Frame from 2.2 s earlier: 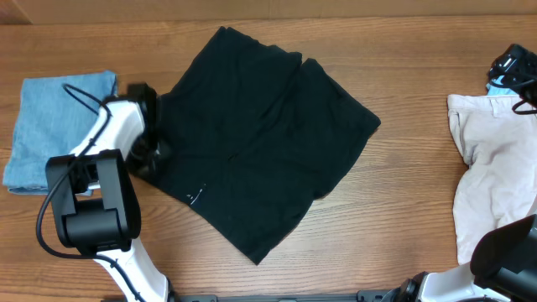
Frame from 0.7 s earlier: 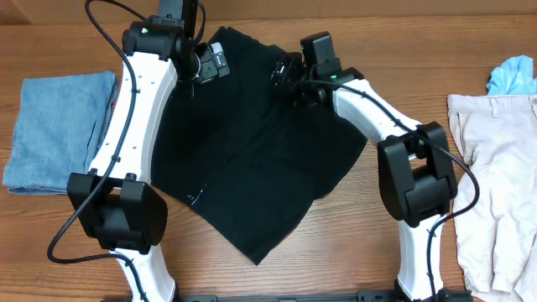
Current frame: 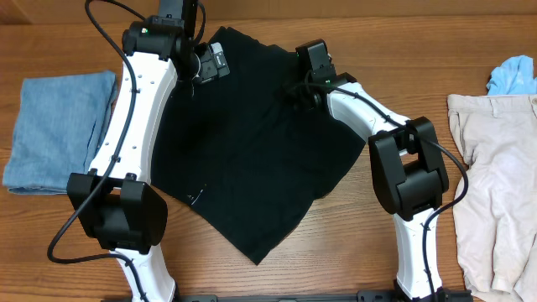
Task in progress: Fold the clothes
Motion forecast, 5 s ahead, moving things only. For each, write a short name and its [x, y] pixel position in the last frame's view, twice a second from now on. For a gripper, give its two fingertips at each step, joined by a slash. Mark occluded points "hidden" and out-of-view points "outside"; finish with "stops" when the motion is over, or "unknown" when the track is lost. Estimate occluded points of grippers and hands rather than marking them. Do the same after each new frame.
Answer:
black shorts: [258, 138] [269, 137] [303, 141] [313, 146] [314, 147] [314, 147] [314, 147] [298, 143] [285, 141] stops
robot's left gripper: [179, 86]/[219, 70] [179, 86]/[219, 70] [179, 86]/[219, 70] [179, 86]/[219, 70] [183, 93]/[222, 77] [217, 135]/[223, 131] [263, 170]/[263, 170] [234, 176]/[234, 176] [207, 141]/[207, 141] [134, 116]/[164, 100] [137, 143]/[170, 124]
robot's right gripper: [288, 82]/[292, 85] [311, 94]/[311, 94] [372, 116]/[372, 116] [370, 127]/[379, 133] [429, 60]/[465, 86] [473, 73]/[506, 104] [473, 73]/[506, 104] [473, 73]/[506, 104] [473, 73]/[506, 104] [474, 81]/[496, 101] [429, 163]/[448, 183]

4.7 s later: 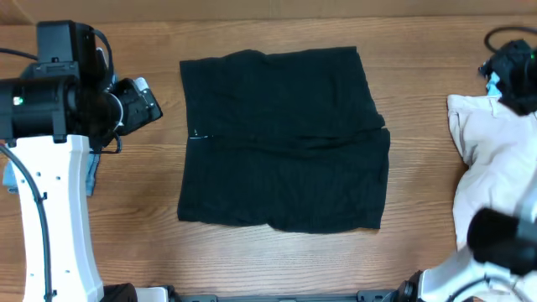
black shorts: [284, 141] [284, 141] [284, 141] [284, 141] [284, 141] [284, 141] [284, 141] [282, 142] [281, 134] [283, 115] [281, 107]
robot's left gripper: [119, 128]/[155, 107] [142, 155]/[177, 135] [155, 184]/[189, 166] [156, 205]/[192, 188] [165, 204]/[202, 188] [184, 235]/[205, 219] [177, 223]/[198, 206] [185, 219]/[185, 219] [178, 204]/[178, 204] [165, 153]/[165, 153] [162, 97]/[162, 97]
robot's right gripper: [477, 78]/[500, 101] [381, 195]/[399, 214] [366, 213]/[384, 233] [361, 215]/[381, 238] [369, 222]/[369, 222] [369, 219]/[369, 219] [369, 217]/[369, 218] [369, 215]/[369, 215] [384, 194]/[384, 195] [406, 120]/[406, 120] [376, 69]/[376, 69]

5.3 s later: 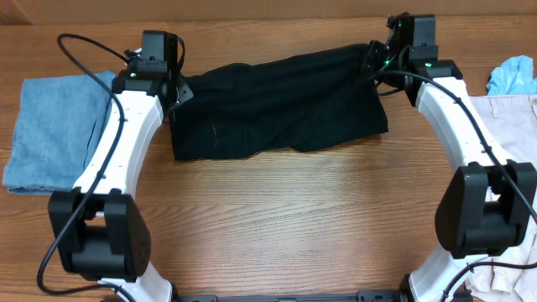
black shorts: [279, 104] [277, 104] [275, 104] [274, 104] [271, 104] [256, 103] [251, 103] [250, 103] [250, 103] [250, 103] [259, 105]
robot's left gripper: [165, 97]/[165, 96] [163, 89]/[168, 86] [197, 56]/[197, 56] [238, 90]/[238, 90] [207, 80]/[207, 80] [188, 88]/[188, 88] [174, 79]/[174, 79] [153, 100]/[153, 100] [173, 70]/[173, 70] [192, 67]/[192, 67] [193, 72]/[193, 72]
robot's right gripper: [362, 59]/[362, 59] [346, 49]/[347, 50] [344, 44]/[348, 45] [335, 72]/[335, 72] [335, 73]/[335, 73] [330, 64]/[330, 64] [325, 85]/[325, 85] [327, 91]/[327, 91] [335, 118]/[335, 118] [321, 34]/[321, 34] [269, 53]/[271, 53]

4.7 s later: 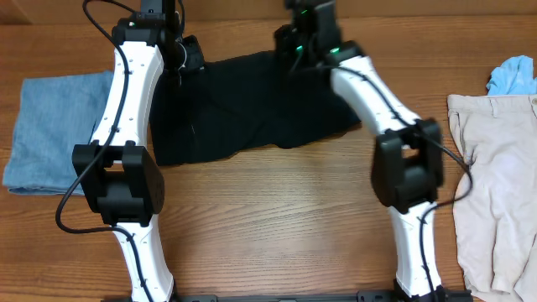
black shorts: [250, 103] [264, 107] [273, 109] [273, 109] [273, 109] [273, 109] [273, 109] [273, 109] [272, 109] [270, 108] [264, 109]
robot's left gripper: [193, 68]/[193, 68] [194, 72]/[194, 72] [204, 73]/[204, 73] [183, 84]/[183, 84] [156, 68]/[190, 56] [172, 143]/[201, 128] [181, 128]/[206, 120] [154, 120]/[189, 111] [173, 130]/[189, 124] [177, 103]/[178, 102] [181, 73]/[182, 73]
robot's right gripper: [277, 36]/[277, 36] [281, 67]/[281, 67] [339, 68]/[340, 68] [358, 62]/[358, 62] [401, 79]/[412, 82] [337, 90]/[337, 90] [277, 110]/[277, 110] [274, 130]/[274, 130] [274, 129]/[274, 129] [269, 109]/[269, 109] [239, 146]/[239, 146]

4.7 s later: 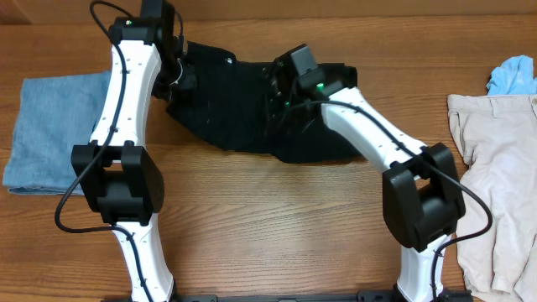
black shorts: [268, 107] [261, 111] [257, 115] [262, 121] [269, 126] [272, 130] [281, 131] [287, 133] [293, 135] [299, 135] [303, 133]
robot's left gripper: [186, 94]/[187, 94] [180, 72]/[181, 72] [191, 87]/[192, 87] [202, 91]/[203, 91] [216, 95]/[217, 95] [222, 96]/[223, 96] [241, 102]/[242, 102] [250, 105]/[251, 106] [272, 106]/[273, 106] [308, 109]/[309, 109] [315, 96]/[350, 102]
robot's right gripper: [261, 117]/[261, 117] [239, 151]/[239, 151] [254, 128]/[254, 128] [260, 131]/[260, 131] [229, 144]/[229, 144] [242, 105]/[242, 105] [222, 113]/[222, 113] [297, 74]/[297, 74] [358, 125]/[358, 125] stops

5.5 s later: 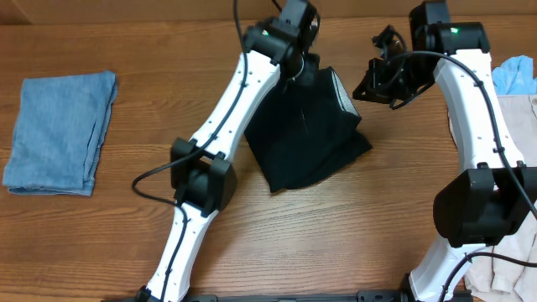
black shorts: [305, 130] [305, 130] [305, 130] [305, 130] [305, 130] [311, 134] [317, 138] [322, 141] [318, 139] [263, 111] [166, 104]
robot's left gripper: [304, 75]/[304, 75] [315, 79]/[315, 79] [316, 64]/[316, 64] [313, 83]/[313, 83] [252, 71]/[268, 73] [252, 137]/[262, 136] [267, 148]/[308, 152] [269, 103]/[304, 117] [284, 133]/[285, 133] [234, 93]/[235, 94] [108, 69]/[109, 68]
robot's right gripper: [354, 97]/[354, 97] [349, 144]/[349, 144] [351, 155]/[351, 155] [350, 154]/[350, 154] [381, 86]/[420, 103] stops

